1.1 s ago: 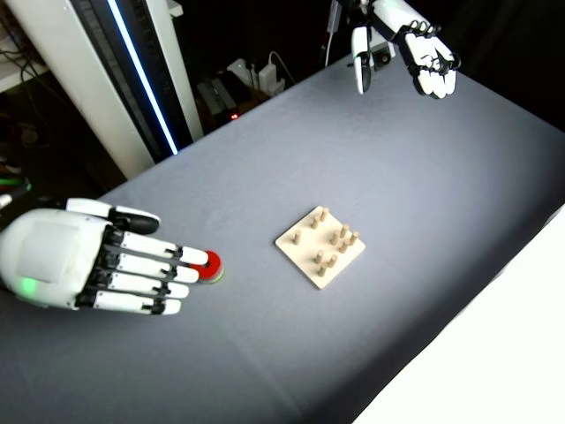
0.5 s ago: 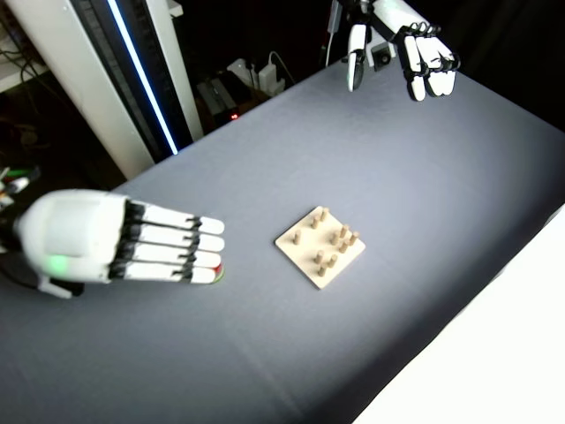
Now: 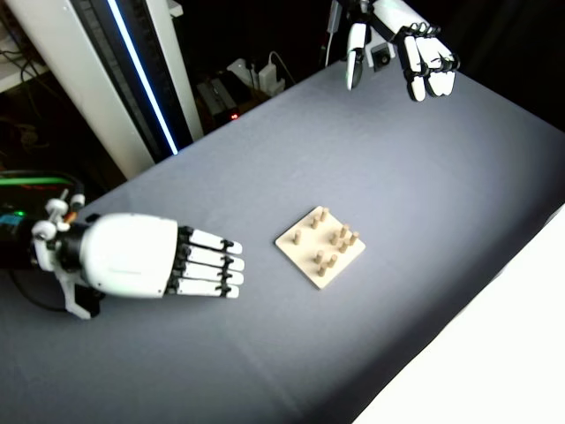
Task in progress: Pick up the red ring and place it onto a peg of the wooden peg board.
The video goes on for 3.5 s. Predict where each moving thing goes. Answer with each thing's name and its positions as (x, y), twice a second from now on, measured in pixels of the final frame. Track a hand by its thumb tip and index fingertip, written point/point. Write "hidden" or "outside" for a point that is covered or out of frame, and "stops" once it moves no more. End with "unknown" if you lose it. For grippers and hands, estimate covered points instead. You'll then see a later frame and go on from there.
left robot hand: (192, 256)/(240, 250) (200, 264)/(235, 263) (223, 249)/(255, 247) (246, 234)/(275, 231) (276, 232)/(301, 228) (288, 232)/(311, 228) (290, 227)/(314, 221) (287, 227)/(313, 222)

